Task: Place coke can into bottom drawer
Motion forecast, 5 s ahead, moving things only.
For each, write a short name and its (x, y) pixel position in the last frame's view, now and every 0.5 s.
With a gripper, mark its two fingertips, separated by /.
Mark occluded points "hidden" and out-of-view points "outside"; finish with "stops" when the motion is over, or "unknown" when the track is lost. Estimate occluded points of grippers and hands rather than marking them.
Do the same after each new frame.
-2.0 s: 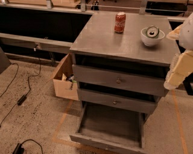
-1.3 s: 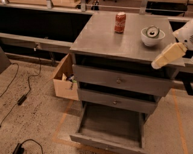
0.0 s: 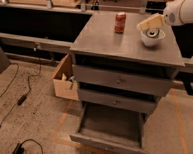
red coke can: (120, 23) (120, 23) (120, 23) (120, 23) (120, 23) (120, 23) (120, 23) (119, 21) (119, 20) (115, 20) (114, 23)
robot gripper: (138, 27)/(149, 18) (128, 29)/(139, 21) (120, 29)/(130, 22) (114, 29)/(123, 23) (110, 28)/(119, 22) (108, 25)/(118, 20) (107, 23)/(118, 18) (109, 21)/(117, 15) (110, 18)/(117, 13) (107, 17)/(115, 12) (105, 20)/(113, 14)

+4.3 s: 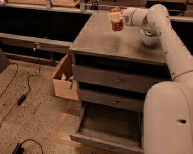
red coke can: (116, 19) (114, 21) (113, 23) (113, 23) (115, 22) (112, 29) (100, 54) (97, 72) (98, 82) (99, 93) (100, 100)
robot gripper: (108, 17)/(115, 12) (105, 18)/(114, 13) (104, 20)/(112, 15) (104, 20)/(113, 14) (105, 16)/(115, 12) (102, 22)/(112, 19) (90, 50)/(100, 44) (86, 71)/(95, 62) (88, 80)/(97, 71) (90, 93)/(97, 82) (92, 100)/(99, 89)

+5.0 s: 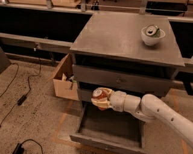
red coke can: (100, 100) (100, 102) (98, 109) (98, 113) (97, 115) (99, 120) (100, 124) (99, 124) (99, 123) (97, 123) (95, 124)
robot gripper: (92, 100)/(99, 89) (91, 103)/(98, 92) (90, 111)/(96, 99) (91, 115)/(96, 104) (90, 117)/(95, 106) (93, 122)/(97, 112) (94, 126)/(98, 116) (94, 126)/(98, 116) (93, 125)/(97, 116) (91, 125)/(95, 116) (90, 126)/(93, 117)

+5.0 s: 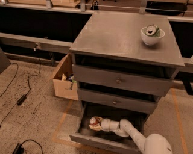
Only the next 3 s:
red coke can: (95, 124) (94, 124) (93, 125) (91, 126) stops
robot gripper: (90, 126)/(93, 117) (89, 126)/(93, 118) (89, 129)/(94, 116) (90, 132)/(96, 112) (92, 131)/(99, 110) (97, 127)/(102, 113) (102, 122)/(103, 119)

